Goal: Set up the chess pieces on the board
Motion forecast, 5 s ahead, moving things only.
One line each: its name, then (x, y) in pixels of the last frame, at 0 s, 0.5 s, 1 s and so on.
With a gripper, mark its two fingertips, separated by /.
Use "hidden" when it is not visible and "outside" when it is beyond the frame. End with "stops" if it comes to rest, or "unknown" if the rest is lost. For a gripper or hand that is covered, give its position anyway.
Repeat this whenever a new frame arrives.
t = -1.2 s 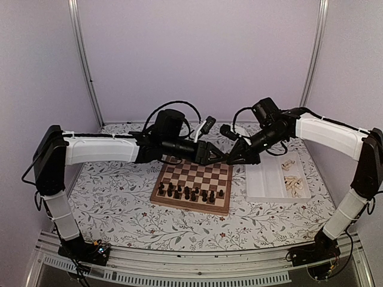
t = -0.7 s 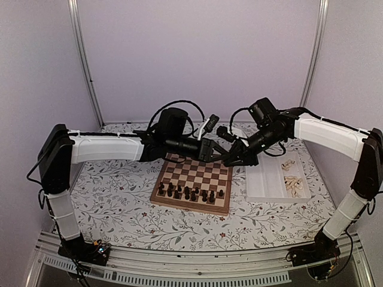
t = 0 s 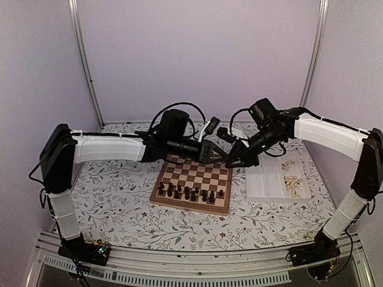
dark chess piece: (227, 158) (220, 142) (224, 123) (227, 125) (228, 125) (225, 122) (226, 146) (223, 189) (222, 197) (221, 200) (220, 200)
robot's left gripper: (227, 158)/(228, 158) (217, 140)/(219, 140) (220, 121)/(221, 121) (223, 124)/(224, 124) (225, 124)/(226, 125) (221, 124)/(227, 126) (156, 102)/(177, 109) (136, 100)/(158, 106) stops
robot's right gripper: (226, 167)/(226, 162) (258, 111)/(252, 99) (239, 124)/(233, 126) (233, 126)/(229, 128) (231, 127)/(229, 128) (229, 123)/(228, 123) (231, 150)/(231, 148) (226, 190)/(226, 188) (224, 199)/(224, 197) stops

